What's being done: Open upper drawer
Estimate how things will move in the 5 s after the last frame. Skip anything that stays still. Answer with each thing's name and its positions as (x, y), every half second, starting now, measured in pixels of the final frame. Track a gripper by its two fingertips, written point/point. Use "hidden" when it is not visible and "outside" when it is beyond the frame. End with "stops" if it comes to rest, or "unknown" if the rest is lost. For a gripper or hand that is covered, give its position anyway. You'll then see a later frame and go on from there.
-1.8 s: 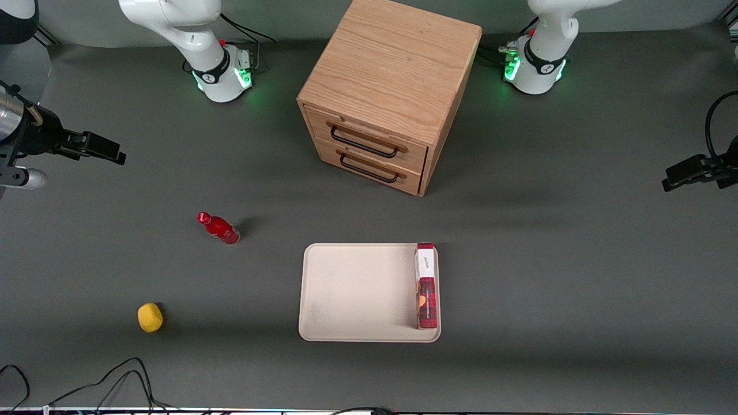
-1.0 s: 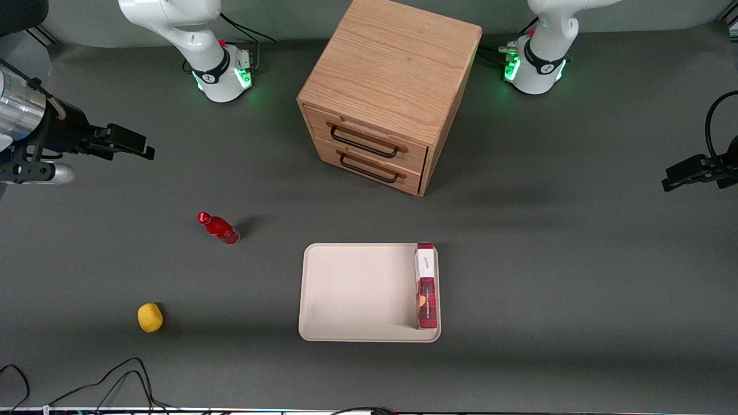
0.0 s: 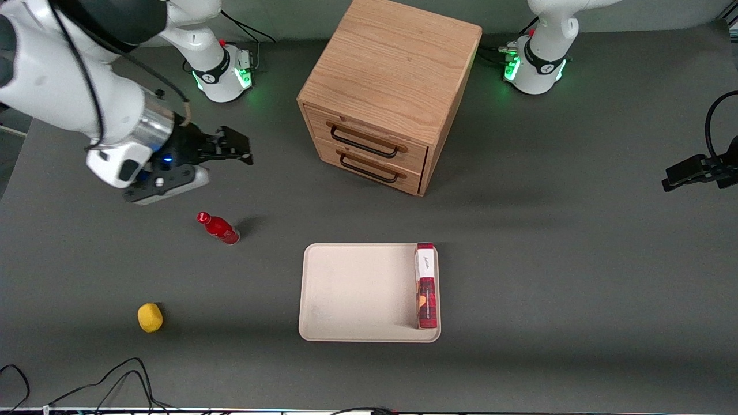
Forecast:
gripper: (210, 175)/(250, 161) (265, 182)/(300, 157) (303, 181)/(328, 147) (333, 179)/(350, 143) (350, 175)/(365, 140) (350, 178)/(363, 143) (351, 178)/(364, 144) (353, 179)/(365, 145) (352, 181)/(364, 148) (347, 187)/(360, 154) (346, 191)/(359, 158)

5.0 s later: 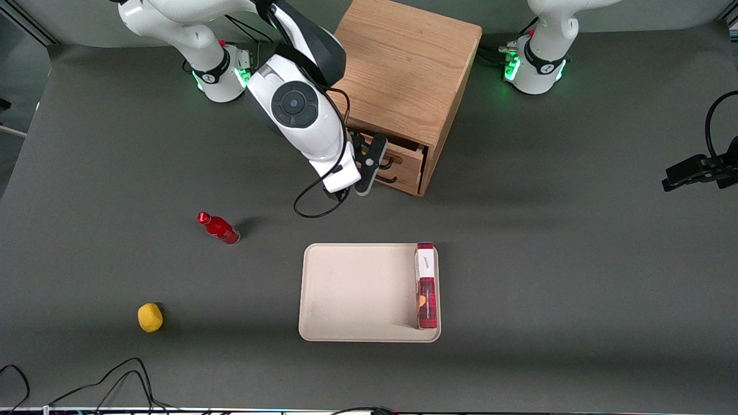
wooden upper drawer with black handle: (381, 103) (379, 107) (376, 113) (373, 120) (370, 127) (367, 133) (364, 141) (360, 149) (357, 157) (353, 165) (350, 172)
gripper: (346, 191)/(359, 158) (345, 197)/(359, 163) (346, 201)/(360, 168) (337, 210)/(353, 177) (334, 216)/(350, 183) (328, 225)/(344, 192) (322, 233)/(340, 200) (320, 243)/(338, 210) (316, 251)/(334, 219) (309, 262)/(329, 229) (301, 270)/(323, 237)

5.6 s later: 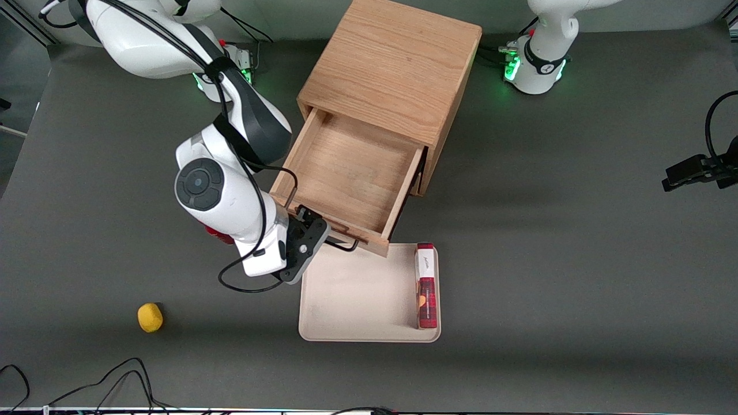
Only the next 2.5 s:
gripper: (295, 268)/(318, 235) (267, 240)/(297, 210) (210, 204)/(249, 182) (153, 151)/(196, 137) (119, 155)/(159, 150) (104, 151)/(145, 147)

